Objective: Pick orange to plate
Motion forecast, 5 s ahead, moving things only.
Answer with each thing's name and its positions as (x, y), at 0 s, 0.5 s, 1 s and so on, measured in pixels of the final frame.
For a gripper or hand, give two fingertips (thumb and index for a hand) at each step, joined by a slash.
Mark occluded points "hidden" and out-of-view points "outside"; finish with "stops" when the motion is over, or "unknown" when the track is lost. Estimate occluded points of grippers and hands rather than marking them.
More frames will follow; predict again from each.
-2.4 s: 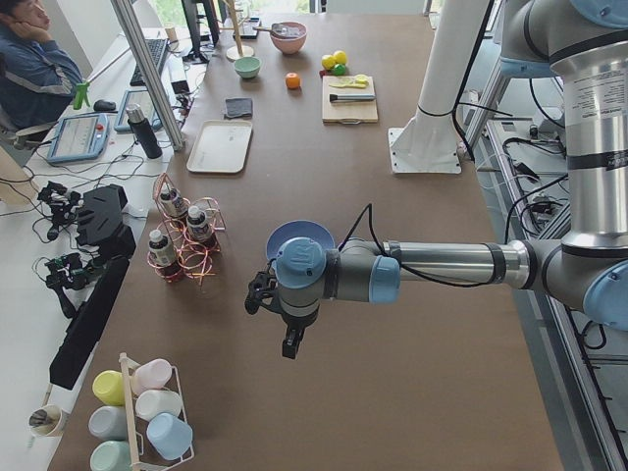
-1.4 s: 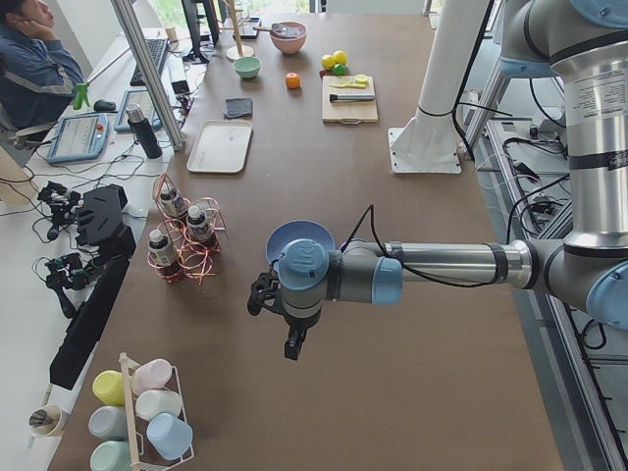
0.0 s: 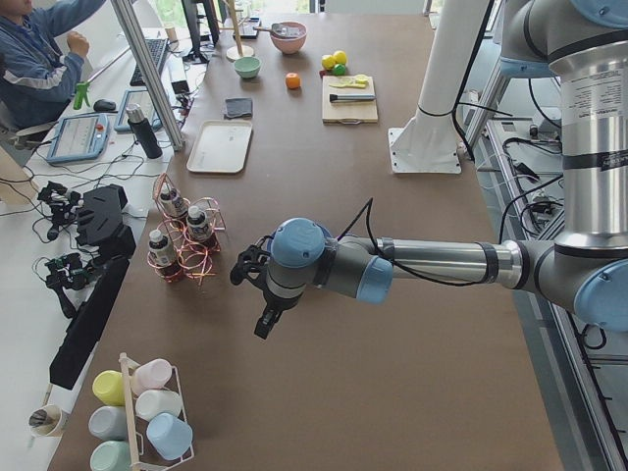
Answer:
blue plate: (300, 247) (300, 247) (300, 247) (300, 247) (300, 247) (300, 247) (302, 243) (299, 208) (294, 168) (293, 141) (296, 142)
hand on the left: (73, 35)/(76, 33) outside outside outside outside outside outside outside outside (31, 25)/(24, 19) (31, 25)/(24, 18)
robot's left gripper: (265, 331)/(284, 300) (256, 321)/(277, 292) (271, 299)/(285, 270) (277, 293)/(286, 266) (278, 287)/(286, 264) (283, 282)/(289, 265) (288, 276)/(290, 271) (287, 247)/(287, 246) (286, 189)/(286, 188) (296, 165)/(296, 164) (303, 160)/(303, 159)
robot's right gripper: (318, 4)/outside (312, 1)/outside (306, 7)/outside (301, 28)/(302, 20) stops

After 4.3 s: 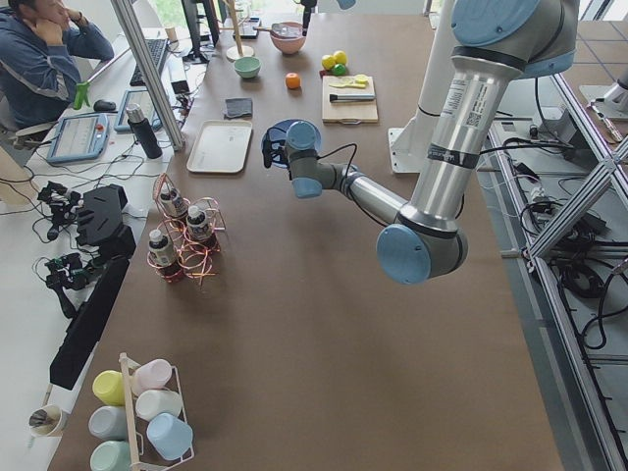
orange: (292, 80) (292, 80) (292, 80) (292, 80) (292, 80) (292, 80) (292, 80) (292, 80) (292, 80) (292, 80) (297, 100)
robot's left gripper: (290, 171)/(290, 170) (303, 159)/(303, 159) (302, 161)/(302, 160) (292, 168)/(294, 153) (258, 197)/(265, 173) (247, 279)/(255, 248) (253, 337)/(264, 302) (254, 352)/(265, 317) (255, 350)/(267, 315) stops
robot's right gripper: (300, 30)/(301, 22) (300, 30)/(301, 22) (299, 31)/(300, 23) (296, 32)/(296, 24) (288, 42)/(288, 34) (283, 50)/(283, 41) (282, 63)/(283, 52) (283, 78)/(284, 67) (285, 83)/(286, 73) (285, 84)/(287, 75) (286, 97)/(290, 88)

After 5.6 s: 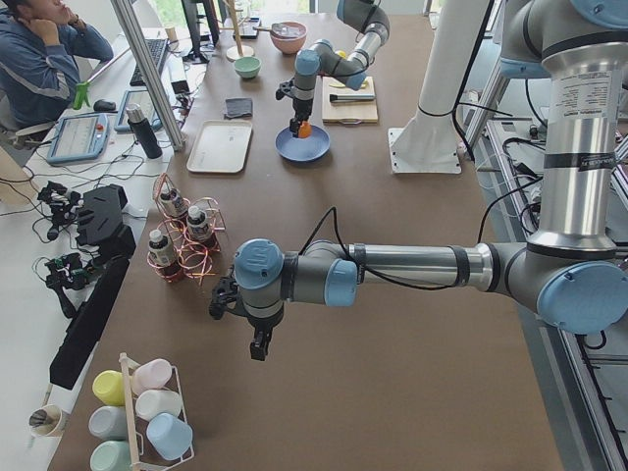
orange: (303, 130) (304, 134) (304, 139) stops
robot's left gripper: (263, 352)/(273, 316) (264, 351)/(274, 315) (264, 351)/(274, 315) (265, 351)/(275, 316) (268, 354)/(277, 318) (269, 356)/(278, 320) (269, 356)/(278, 319) (269, 355)/(278, 319) (271, 358)/(280, 322) (277, 360)/(285, 323) (277, 359)/(285, 322)
robot's right gripper: (292, 134)/(300, 124) (296, 144)/(303, 134) (295, 146)/(302, 136) (286, 137)/(295, 125) (272, 94)/(279, 82) (278, 44)/(279, 32) (295, 10)/outside (313, 1)/outside stops

